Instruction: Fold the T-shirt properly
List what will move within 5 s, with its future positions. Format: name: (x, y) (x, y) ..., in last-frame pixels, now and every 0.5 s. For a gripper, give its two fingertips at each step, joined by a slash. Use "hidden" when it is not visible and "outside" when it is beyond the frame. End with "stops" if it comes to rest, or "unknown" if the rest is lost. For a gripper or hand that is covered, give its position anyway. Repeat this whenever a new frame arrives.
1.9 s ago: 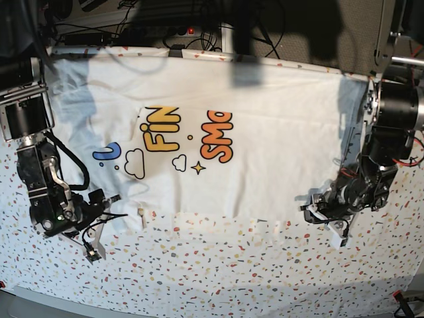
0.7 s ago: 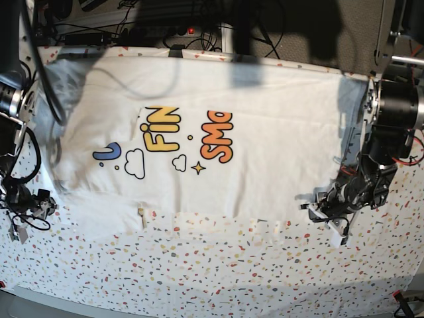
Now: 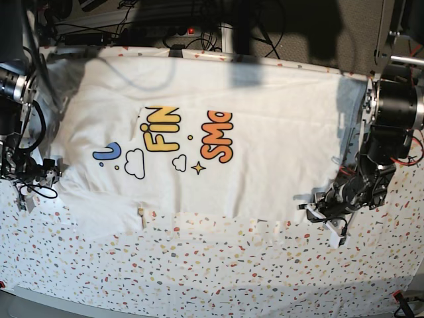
white printed T-shirt: (196, 140) (196, 140) (196, 141) (192, 149) (190, 150) (190, 148) (190, 141) (186, 130) (183, 120) stops
robot's left gripper: (310, 216)/(309, 216) (310, 216)/(309, 216) (309, 218)/(308, 218) (304, 227)/(303, 227) (295, 224)/(294, 224) (310, 217)/(310, 217) (322, 209)/(321, 208) (324, 199)/(323, 199) (318, 176)/(318, 176) (325, 174)/(313, 166) (314, 176)/(302, 168)
robot's right gripper: (62, 187)/(50, 186) (62, 191)/(60, 191) (60, 197)/(59, 196) (52, 211)/(52, 211) (48, 198)/(47, 198) (44, 190)/(43, 190) (30, 179)/(29, 179) (14, 182)/(13, 183) (20, 162)/(20, 163) (29, 155)/(11, 163) (25, 204)/(7, 206)

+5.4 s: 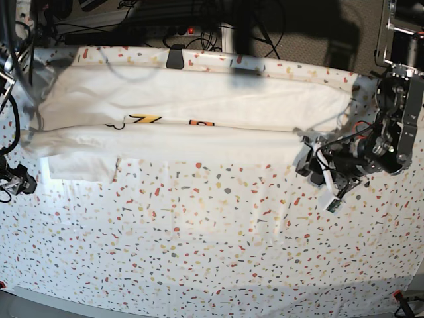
robot's left gripper: (310, 177)/(298, 168) (310, 177)/(298, 168) (333, 174)/(320, 168) (329, 163)/(316, 156) (327, 167)/(314, 160) (327, 169)/(315, 164) (330, 162)/(319, 157) (323, 163)/(323, 162) (319, 173)/(318, 173) (316, 166)/(316, 166) (316, 167)/(316, 167)
robot's right gripper: (33, 200)/(22, 194) (62, 186)/(53, 183) (53, 184)/(53, 184) (53, 185)/(53, 185) (53, 185)/(53, 185) (53, 185)/(53, 185) (53, 185)/(53, 185) (48, 201)/(48, 201) (49, 210)/(49, 210) (37, 210)/(28, 208) (43, 185)/(32, 181)

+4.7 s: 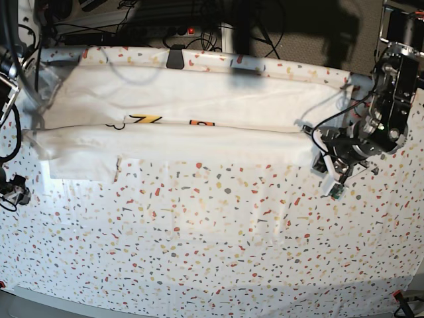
robot's left gripper: (316, 166)/(316, 166) (316, 167)/(316, 167) (316, 167)/(316, 167) (316, 167)/(316, 167) (316, 167)/(316, 167) (316, 167)/(316, 167) (317, 165)/(317, 165) (315, 168)/(315, 168) (317, 156)/(317, 156) (361, 135)/(345, 125) (348, 191)/(328, 182)
robot's right gripper: (31, 208)/(19, 205) (47, 179)/(36, 175) (71, 189)/(60, 185) (66, 189)/(66, 188) (65, 201)/(64, 201) (72, 169)/(71, 169) (72, 107)/(71, 107) (31, 92)/(30, 92) stops

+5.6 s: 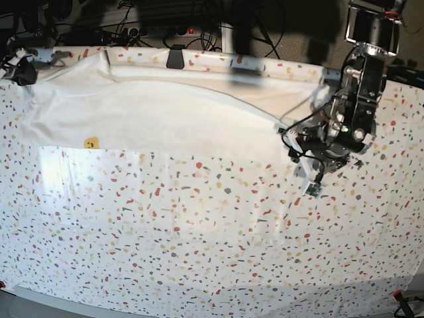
robot's left gripper: (312, 165)/(295, 158) (326, 168)/(308, 160) (325, 168)/(308, 160) (325, 168)/(308, 160) (325, 169)/(308, 161) (324, 172)/(307, 164) (347, 171)/(331, 163) (342, 136)/(329, 130) (329, 135)/(316, 131) (328, 128)/(315, 124) (312, 126)/(310, 126)
robot's right gripper: (31, 92)/(31, 92) (29, 103)/(28, 103) (27, 149)/(26, 149) (42, 144)/(41, 144) (42, 151)/(36, 152) (44, 181)/(29, 183) (43, 201)/(29, 203) (45, 197)/(30, 199) (68, 142)/(49, 149) (62, 86)/(41, 92) (78, 51)/(58, 58)

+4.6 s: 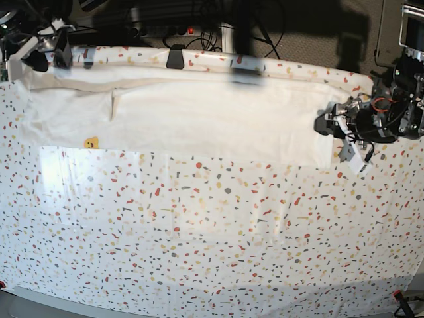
white printed T-shirt: (183, 113) (181, 113) (180, 113) (186, 114) (180, 113) (167, 113) (154, 112) (147, 111) (140, 111) stops
robot's left gripper: (328, 128)/(315, 124) (308, 127)/(307, 126) (310, 129)/(309, 128) (323, 130)/(322, 130) (293, 151)/(291, 149) (247, 137)/(245, 136) (218, 126)/(216, 125) (198, 118)/(197, 117) (186, 128)/(185, 127) (179, 125)/(178, 124) (177, 127)/(161, 117)
robot's right gripper: (67, 71)/(47, 77) (78, 52)/(57, 59) (77, 52)/(57, 59) (77, 52)/(57, 59) (78, 52)/(58, 59) (79, 54)/(59, 60) (80, 54)/(60, 61) (80, 54)/(60, 61) (79, 57)/(59, 64) (79, 61)/(59, 68) (79, 61)/(59, 67)

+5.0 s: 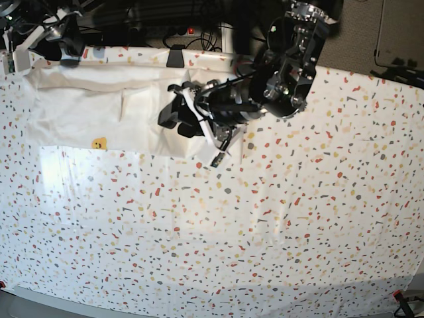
robot's left gripper: (177, 127)/(161, 117) (187, 138)/(170, 127) stops
robot's right gripper: (79, 61)/(59, 67) (69, 64)/(48, 70) (26, 108)/(11, 107) (3, 124)/outside (32, 118)/(27, 110) (48, 121)/(45, 113) (28, 113)/(22, 106) (20, 119)/(11, 109) (53, 116)/(45, 105) (37, 132)/(33, 121) (52, 123)/(47, 112)

